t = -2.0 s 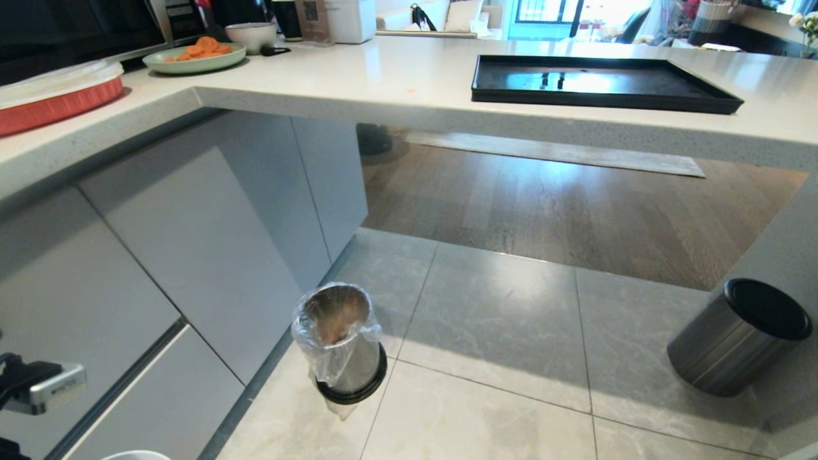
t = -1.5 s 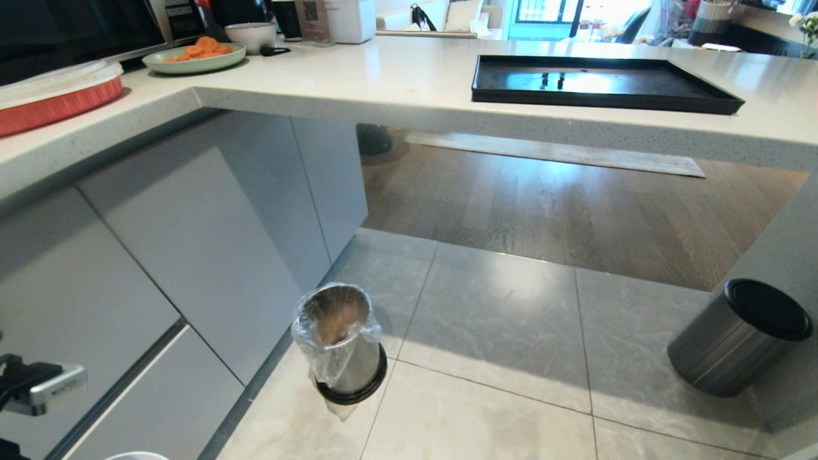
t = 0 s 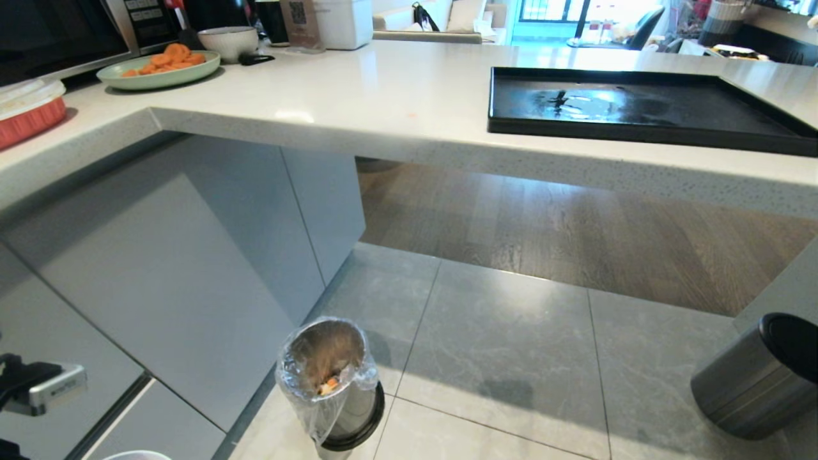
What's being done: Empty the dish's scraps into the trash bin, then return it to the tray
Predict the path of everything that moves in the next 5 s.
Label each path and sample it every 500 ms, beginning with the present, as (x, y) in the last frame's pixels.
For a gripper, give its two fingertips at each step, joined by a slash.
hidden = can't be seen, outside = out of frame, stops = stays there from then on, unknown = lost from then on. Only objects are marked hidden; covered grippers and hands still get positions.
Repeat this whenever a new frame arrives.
light blue dish: (132, 459) (129, 459) hidden hidden hidden hidden hidden hidden (127, 459) (127, 459) (139, 440)
carrot slice: hidden hidden hidden hidden hidden hidden hidden hidden hidden (130, 448) (142, 427)
carrot slice: hidden hidden hidden hidden hidden hidden hidden hidden hidden (167, 459) (178, 441)
robot's left gripper: outside outside outside outside outside outside outside outside outside outside (91, 439)/(94, 440)

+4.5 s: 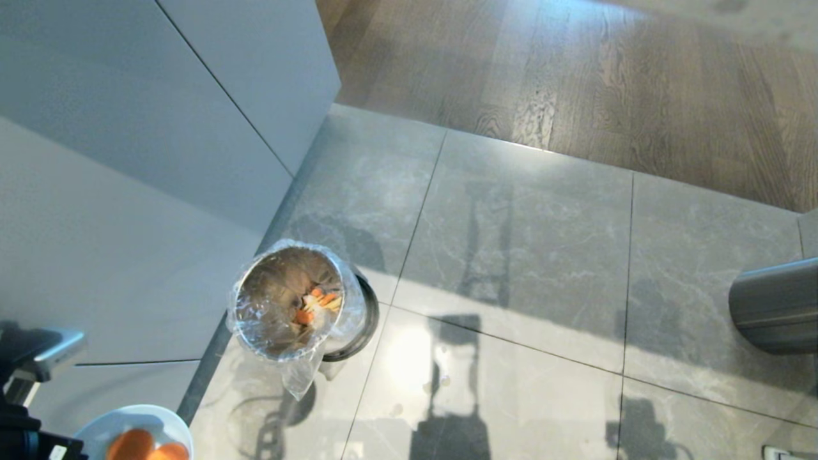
light blue dish: (127, 459) (141, 438) (160, 408) (169, 392) (179, 376) (183, 373) (185, 367) (188, 347) (196, 321) (199, 298) (201, 284)
carrot slice: (130, 448) (143, 424) (166, 388) (175, 371) (184, 354) (188, 351) (190, 345) (191, 327) (194, 300) (194, 276) (194, 261)
carrot slice: (167, 459) (179, 438) (198, 404) (206, 386) (213, 368) (217, 365) (220, 360) (221, 341) (224, 314) (223, 290) (224, 273)
carrot slice: hidden (159, 458) (178, 434) (187, 415) (196, 395) (200, 391) (202, 385) (204, 365) (209, 337) (211, 312) (212, 294)
carrot slice: hidden (165, 446) (185, 411) (194, 393) (202, 374) (206, 371) (208, 365) (210, 347) (215, 320) (215, 295) (215, 278)
robot's left gripper: outside (93, 436)/(96, 437) (121, 395)/(125, 396) (136, 371)/(139, 372) (143, 359)/(146, 360) (147, 356)/(150, 357) (151, 350)/(154, 351) (154, 331)/(157, 332) (160, 300)/(163, 301) (158, 281)/(161, 282) (161, 267)/(164, 267)

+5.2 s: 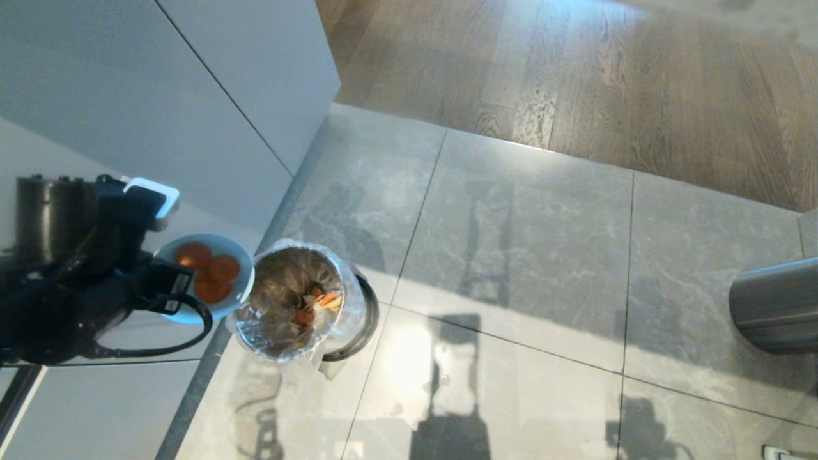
light blue dish: (202, 279) (212, 268) (214, 252) (215, 238) (215, 228) (216, 219) (212, 225) (211, 222) (191, 204) (167, 190) (142, 184)
carrot slice: (193, 256) (201, 246) (202, 230) (201, 215) (202, 206) (203, 197) (201, 207) (200, 207) (178, 187) (153, 172) (129, 166)
carrot slice: (224, 267) (233, 256) (233, 241) (232, 227) (232, 217) (233, 207) (231, 215) (227, 225) (208, 206) (186, 192) (169, 191)
carrot slice: (212, 289) (223, 276) (225, 260) (225, 246) (226, 234) (226, 224) (224, 230) (222, 242) (206, 225) (184, 214) (161, 211)
carrot slice: (215, 272) (223, 260) (222, 245) (219, 231) (220, 220) (221, 210) (220, 217) (221, 224) (201, 204) (178, 190) (157, 185)
robot's left gripper: (159, 265)/(162, 265) (168, 254)/(171, 255) (169, 248)/(172, 248) (169, 227)/(173, 227) (166, 224)/(169, 224) (170, 209)/(174, 209) (168, 217)/(171, 217) (168, 215)/(171, 215) (145, 191)/(149, 192) (110, 174)/(115, 175) (77, 176)/(82, 177)

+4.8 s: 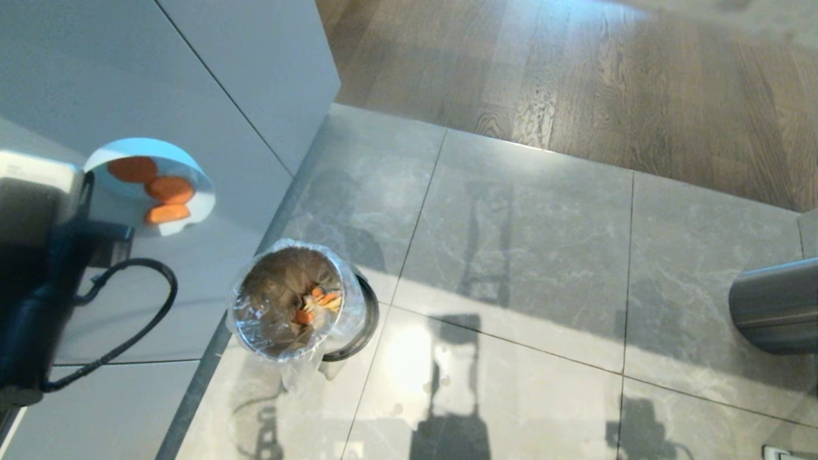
light blue dish: (147, 188) (135, 179) (127, 158) (99, 142) (77, 136) (74, 141) (75, 124) (74, 128) (101, 173) (143, 221) (168, 245)
carrot slice: (133, 169) (123, 161) (114, 140) (113, 154) hidden hidden hidden hidden hidden hidden hidden
carrot slice: (170, 190) (168, 192) (263, 264) (318, 302) stops
carrot slice: (166, 213) (154, 207) (146, 187) (130, 179) (118, 180) (120, 187) (156, 199) (316, 310) hidden hidden hidden
carrot slice: (161, 188) (151, 181) (145, 160) (176, 201) hidden hidden hidden hidden hidden hidden hidden
robot's left gripper: (88, 176)/(93, 177) (75, 166)/(80, 167) (67, 137)/(72, 139) (45, 124)/(51, 126) outside/(3, 112) (3, 119)/(9, 121) (3, 102)/(10, 105) outside/(1, 98) (23, 144)/(29, 146) (112, 208)/(116, 210) (164, 224)/(167, 225)

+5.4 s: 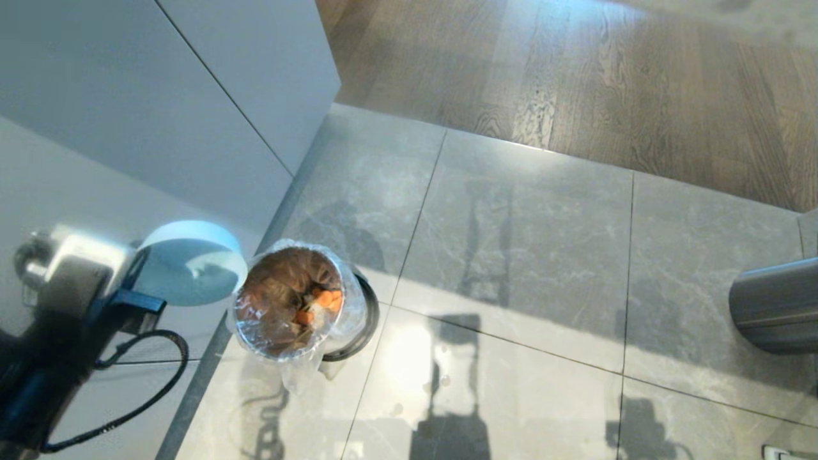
light blue dish: (188, 263) (181, 279) (178, 326) (156, 357) (132, 409) (137, 451) (146, 459) stops
robot's left gripper: (145, 248)/(148, 249) (136, 270)/(140, 271) (139, 313)/(142, 314) (115, 342)/(118, 343) (88, 395)/(92, 396) outside outside stops

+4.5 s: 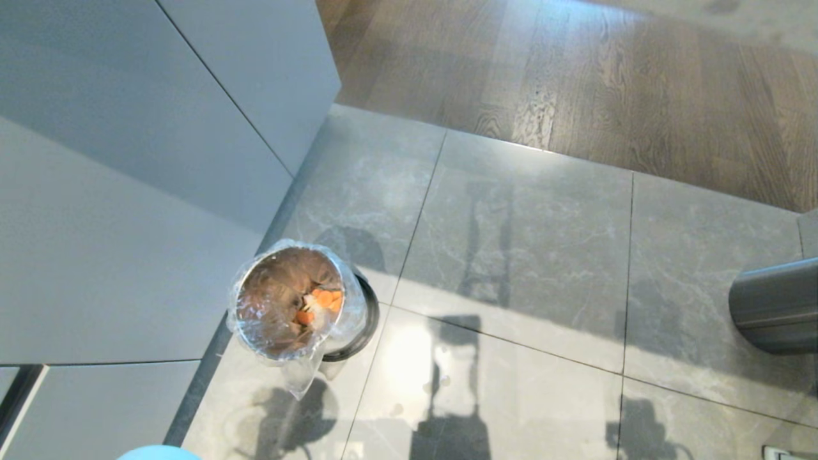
carrot slice: (323, 299) (323, 299) (323, 299) (323, 299) (323, 299) (323, 300) (325, 307) (329, 322) (330, 340) (332, 358) (332, 373)

